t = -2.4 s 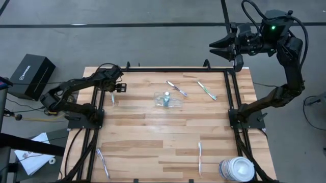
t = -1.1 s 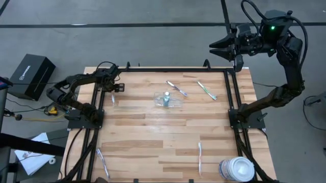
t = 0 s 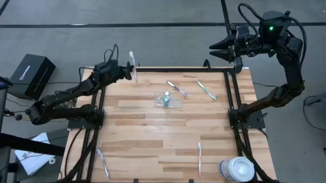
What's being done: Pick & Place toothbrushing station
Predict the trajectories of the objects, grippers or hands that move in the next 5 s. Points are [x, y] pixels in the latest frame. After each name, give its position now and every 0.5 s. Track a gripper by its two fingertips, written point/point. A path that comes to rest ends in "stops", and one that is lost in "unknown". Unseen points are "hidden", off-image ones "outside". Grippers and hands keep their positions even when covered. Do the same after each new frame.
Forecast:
pale pink toothbrush: [134, 67] [151, 73] [160, 84] [162, 88] [163, 91] [164, 94] stops
robot's left gripper: [134, 66]/[134, 66] [151, 72]/[151, 72] [161, 84]/[161, 84] [163, 86]/[163, 86] [164, 92]/[164, 92] [161, 95]/[162, 96] [158, 87]/[160, 91] [145, 92]/[146, 95] [143, 99]/[144, 101] [143, 95]/[144, 98] [139, 92]/[140, 94]
robot's right gripper: [209, 53]/[209, 48] [209, 52]/[209, 48] [210, 58]/[209, 53] [210, 59]/[209, 55] [210, 59]/[209, 55] [210, 59]/[209, 55] [210, 58]/[209, 53] [204, 52]/[203, 49] [183, 50]/[183, 47] [183, 50]/[183, 47] [189, 53]/[189, 50]

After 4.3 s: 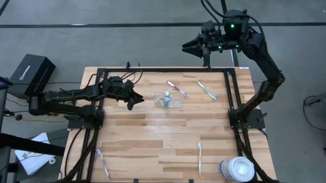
robot's left gripper: [143, 97]/[144, 100] [141, 91]/[143, 93] [135, 100]/[138, 101] [136, 101]/[139, 101] [139, 89]/[141, 91] [141, 73]/[143, 76] [140, 72]/[142, 74] [140, 71]/[142, 74] [141, 73]/[143, 75] [142, 74]/[144, 77] [143, 75]/[144, 78]
robot's right gripper: [182, 49]/[183, 46] [187, 52]/[187, 49] [191, 53]/[191, 50] [193, 53]/[193, 49] [198, 47]/[199, 44] [198, 56]/[200, 54] [196, 66]/[198, 65] [204, 92]/[206, 91] [203, 110]/[206, 110] [196, 136]/[199, 136] [197, 153]/[201, 154]

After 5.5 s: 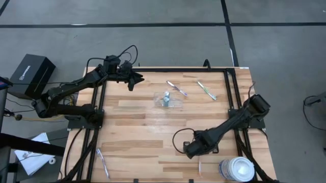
pink and white toothbrush: [200, 160] [200, 160] [199, 160] [188, 114] [184, 88] [178, 86] [176, 93] [175, 96] [174, 98] stops
robot's right gripper: [196, 153]/[200, 153] [198, 153]/[202, 153] [197, 151]/[197, 151] [186, 108]/[186, 108] [184, 81]/[185, 81] [178, 80]/[178, 80] [179, 85]/[179, 85] [174, 95]/[174, 95] [174, 97]/[175, 96] [173, 95]/[178, 93] [182, 80]/[187, 79]

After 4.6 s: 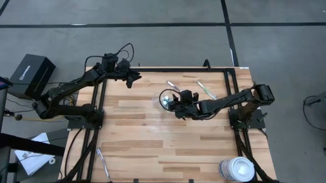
robot's right gripper: [173, 94]/[178, 93] [186, 78]/[190, 76] [194, 76]/[197, 74] [186, 89]/[189, 86] [184, 93]/[187, 91] [184, 93]/[187, 91] [185, 95]/[188, 94] [181, 98]/[184, 96] [179, 92]/[182, 91] stops

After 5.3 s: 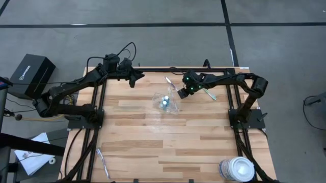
purple and white toothbrush: [173, 86] [173, 86] [175, 85] [188, 79] [187, 76] [182, 93] [170, 103] [168, 105] [170, 103] stops
robot's right gripper: [180, 95]/[183, 94] [178, 97]/[181, 95] [179, 94]/[179, 94] [186, 85]/[186, 85] [188, 71]/[188, 71] [182, 88]/[182, 88] [170, 101]/[170, 101] [168, 102]/[168, 102] [171, 104]/[171, 104] [170, 102]/[171, 102] [171, 99]/[175, 98]

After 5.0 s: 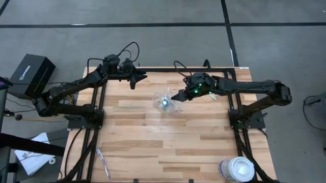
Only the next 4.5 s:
green and white toothbrush: [206, 90] [206, 90] [206, 90] [206, 90] [206, 90] [206, 90] [202, 91] [196, 87] [192, 93] [194, 107]
robot's right gripper: [171, 99]/[175, 98] [202, 89]/[209, 87] [210, 98]/[215, 95] [212, 102]/[217, 100] [212, 97]/[217, 95] [209, 99]/[214, 97] [209, 98]/[209, 98] [196, 92]/[196, 92] [200, 105]/[200, 105] [198, 112]/[198, 112]

